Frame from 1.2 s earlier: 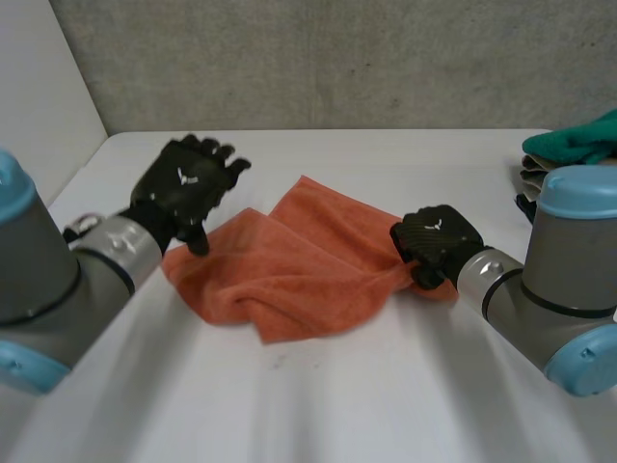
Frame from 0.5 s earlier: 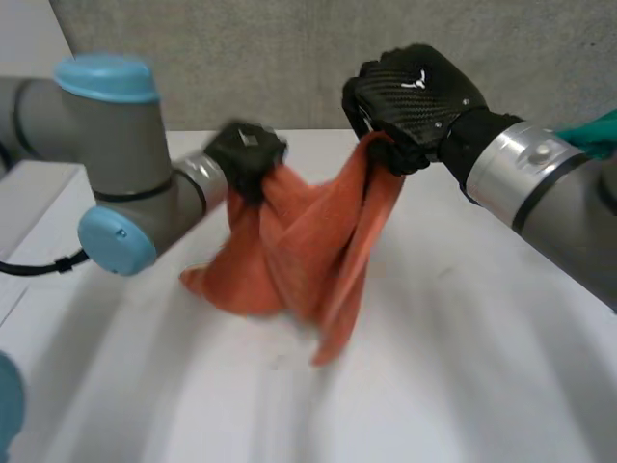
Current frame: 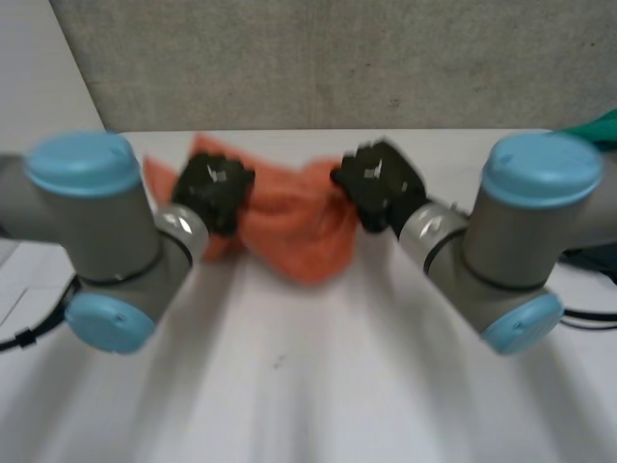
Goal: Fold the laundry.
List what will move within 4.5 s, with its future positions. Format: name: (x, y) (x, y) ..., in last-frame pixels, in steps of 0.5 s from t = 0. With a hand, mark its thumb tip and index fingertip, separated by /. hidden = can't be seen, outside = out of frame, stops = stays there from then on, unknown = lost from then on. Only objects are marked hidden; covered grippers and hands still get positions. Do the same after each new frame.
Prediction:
orange towel: (265, 209) (277, 261) (277, 261) (252, 248) (211, 225) (202, 220) (300, 220) (301, 62) (314, 180) (324, 240)
left black-gloved robot hand: (228, 231)/(248, 191) (166, 264)/(194, 203) (133, 276)/(157, 226) (111, 228)/(126, 198) (68, 121)/(81, 98) (51, 71)/(62, 54) (116, 217)/(127, 199) outside (120, 190)/(126, 171) (89, 274)/(106, 252)
right black-gloved robot hand: (367, 225)/(340, 186) (393, 280)/(363, 216) (410, 288)/(380, 214) (417, 271)/(393, 214) (423, 228)/(407, 191) (440, 193)/(429, 171) (492, 190)/(472, 168) outside (471, 221)/(461, 196) (525, 293)/(501, 269)

